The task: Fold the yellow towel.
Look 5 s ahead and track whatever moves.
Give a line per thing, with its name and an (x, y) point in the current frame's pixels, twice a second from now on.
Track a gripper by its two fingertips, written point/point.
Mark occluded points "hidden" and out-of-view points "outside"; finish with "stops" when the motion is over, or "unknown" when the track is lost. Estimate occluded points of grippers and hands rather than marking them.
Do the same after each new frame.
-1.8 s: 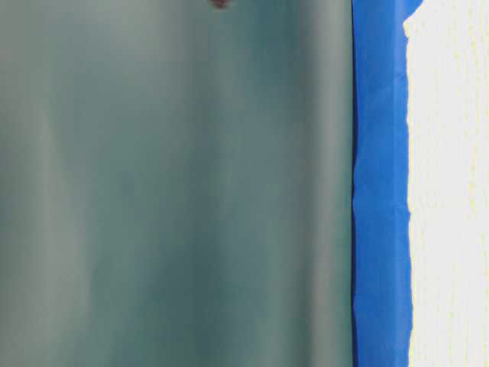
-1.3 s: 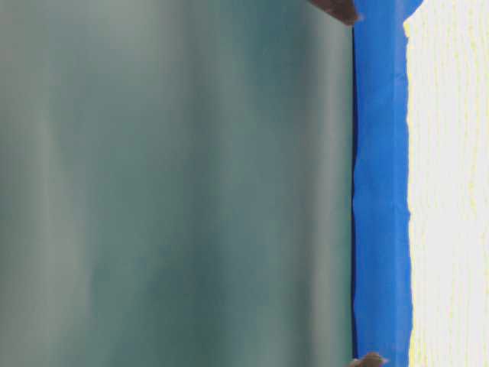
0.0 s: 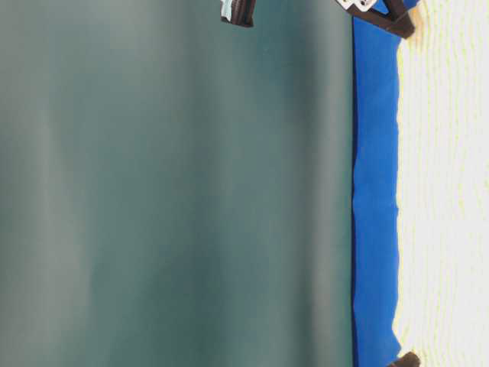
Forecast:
yellow checked towel: (458, 190) (457, 189) (455, 188) (460, 188) (474, 191) (480, 191) (480, 191) (480, 191) (480, 191) (479, 191) (475, 188)
right gripper: (407, 37)/(413, 31) (399, 27)/(407, 21) (392, 17)/(400, 11) (388, 11)/(397, 5) outside outside outside outside outside outside outside

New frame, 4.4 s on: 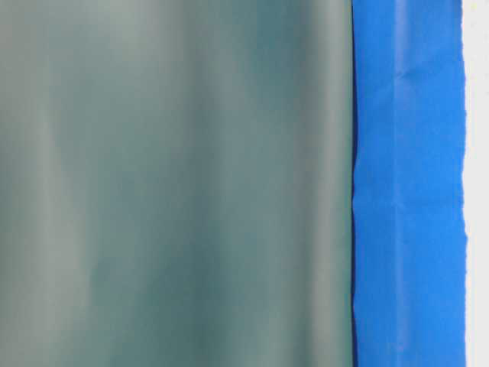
yellow checked towel: (480, 191) (476, 188) (452, 187) (427, 185) (409, 155) (392, 88) (386, 50) (389, 52) (408, 111) (428, 171) (433, 190)
left gripper: outside outside outside (358, 313)/(348, 307) (355, 221)/(345, 214) (345, 69)/(334, 62) (336, 5)/(324, 1) (342, 14)/(330, 14) (415, 104)/(409, 99) (487, 194)/(487, 185) (487, 224)/(471, 205)
right gripper: outside outside outside (313, 39)/(319, 33) (298, 68)/(305, 62) (282, 100)/(288, 96) (281, 108)/(287, 104) (288, 114)/(293, 110) (301, 159)/(307, 155) (315, 204)/(321, 201) (329, 218)/(336, 212)

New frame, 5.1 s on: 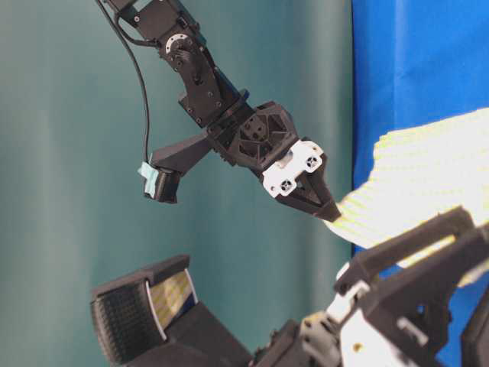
yellow checked towel: (436, 195) (447, 199) (447, 199) (447, 199) (447, 199) (447, 199) (446, 199) (439, 199) (432, 199) (432, 199) (443, 199)
left gripper: (487, 233)/(465, 212) (413, 364)/(390, 329) (313, 359)/(305, 349) (311, 328)/(303, 320) (360, 261)/(352, 256) (394, 245)/(389, 242) (390, 245)/(386, 242) (375, 247)/(371, 244) (360, 249)/(355, 246) (373, 264)/(366, 259) (426, 297)/(416, 289)
right gripper: (332, 221)/(340, 215) (275, 175)/(284, 171) (255, 113)/(265, 107) (280, 120)/(290, 115) (357, 148)/(366, 143) (391, 160)/(397, 156) (385, 156)/(391, 151) (368, 154)/(375, 149) (352, 152)/(359, 148) (356, 146)/(364, 140) (389, 132)/(399, 124)

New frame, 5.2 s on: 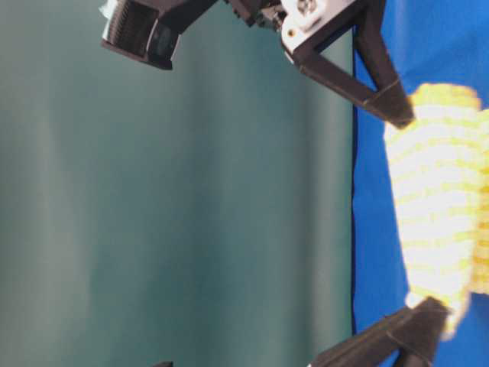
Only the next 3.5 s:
yellow checked towel: (447, 199) (475, 202) stops
left gripper: (447, 310)/(436, 300) (487, 333)/(487, 323) (487, 349)/(487, 327) (487, 354)/(464, 313) outside outside outside outside
right gripper: (402, 127)/(413, 118) (483, 115)/(487, 106) (487, 110)/(487, 93) (443, 102)/(473, 78) outside outside outside outside

